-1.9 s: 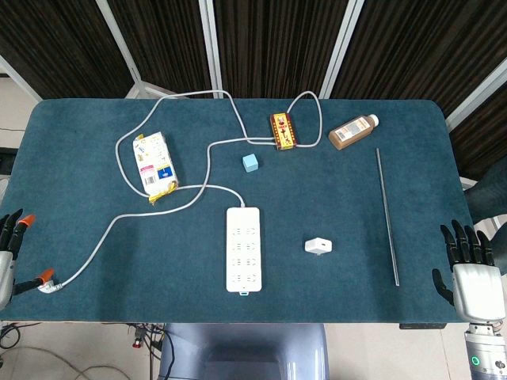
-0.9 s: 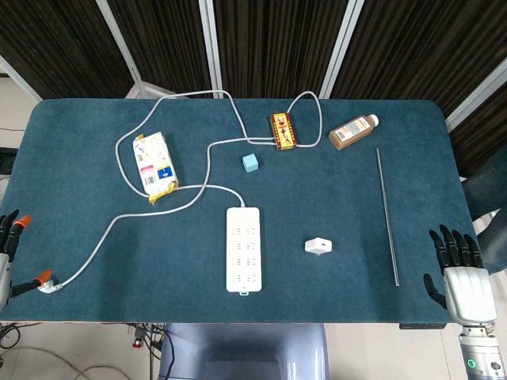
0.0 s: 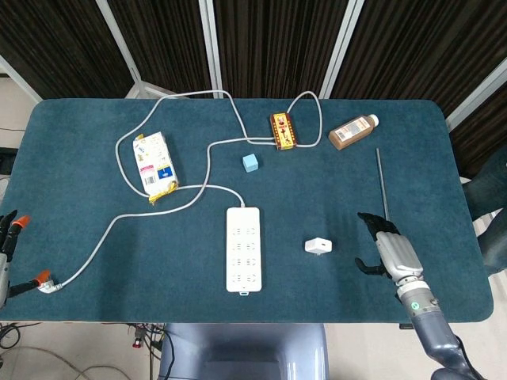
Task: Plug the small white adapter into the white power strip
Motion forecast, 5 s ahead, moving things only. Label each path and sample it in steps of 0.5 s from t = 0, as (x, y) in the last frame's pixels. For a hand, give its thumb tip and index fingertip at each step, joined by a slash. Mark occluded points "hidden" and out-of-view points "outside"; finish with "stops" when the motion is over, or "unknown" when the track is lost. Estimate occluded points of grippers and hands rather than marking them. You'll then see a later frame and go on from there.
small white adapter: (318, 246) (318, 246) (318, 246) (318, 246) (318, 246) (315, 244) (302, 238) (284, 235) (271, 234) (263, 237) (259, 239)
right robot hand: (356, 260)/(359, 214) (329, 256)/(328, 220) (323, 255)/(321, 230) (317, 254)/(316, 235) (317, 253)/(316, 238) (314, 251)/(314, 236) (303, 246)/(302, 230) (286, 244)/(284, 226) (272, 242)/(270, 225) (264, 247)/(263, 229) (259, 249)/(258, 230)

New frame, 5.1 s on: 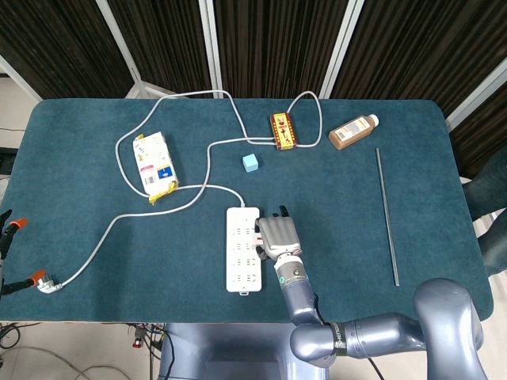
small white adapter: (258, 239) (258, 240) (258, 241) (257, 241) (255, 241) (255, 241) (252, 245) (249, 247) (245, 250) (244, 252) (241, 252)
white power strip: (244, 249) (244, 249) (244, 249) (244, 249) (244, 249) (243, 250) (240, 253) (238, 255) (235, 257) stops
right robot hand: (258, 249)/(257, 230) (259, 249)/(258, 231) (259, 250)/(258, 232) (258, 251)/(257, 233) (255, 251)/(255, 233) (256, 251)/(255, 233) (253, 254)/(252, 236) (250, 256)/(248, 238) (246, 259)/(244, 241) (245, 261)/(241, 243) (243, 262)/(239, 244)

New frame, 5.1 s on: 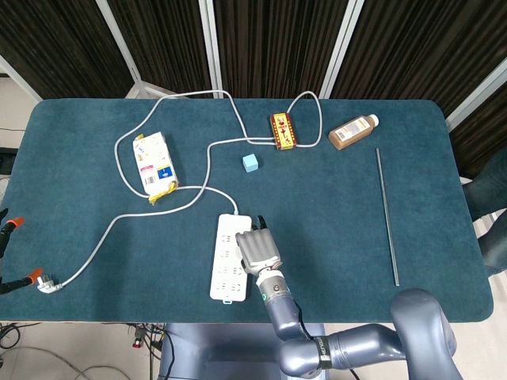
right robot hand: (242, 262)/(238, 244) (246, 263)/(241, 244) (251, 263)/(245, 244) (258, 258)/(252, 239) (269, 239)/(265, 220) (282, 224)/(280, 213) (286, 224)/(286, 221) (273, 236)/(272, 232) (251, 253)/(249, 247) (236, 253)/(236, 249) (234, 253)/(235, 249)

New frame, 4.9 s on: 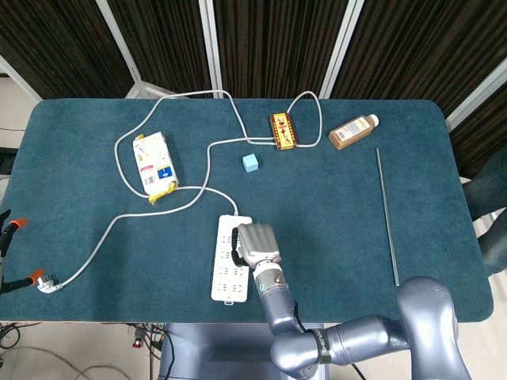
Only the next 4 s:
right robot hand: (234, 253)/(234, 249) (235, 257)/(236, 252) (236, 258)/(236, 254) (233, 258)/(234, 253) (232, 257)/(232, 253) (232, 256)/(233, 252) (236, 244)/(237, 239) (281, 212)/(283, 177) (356, 231)/(355, 186)

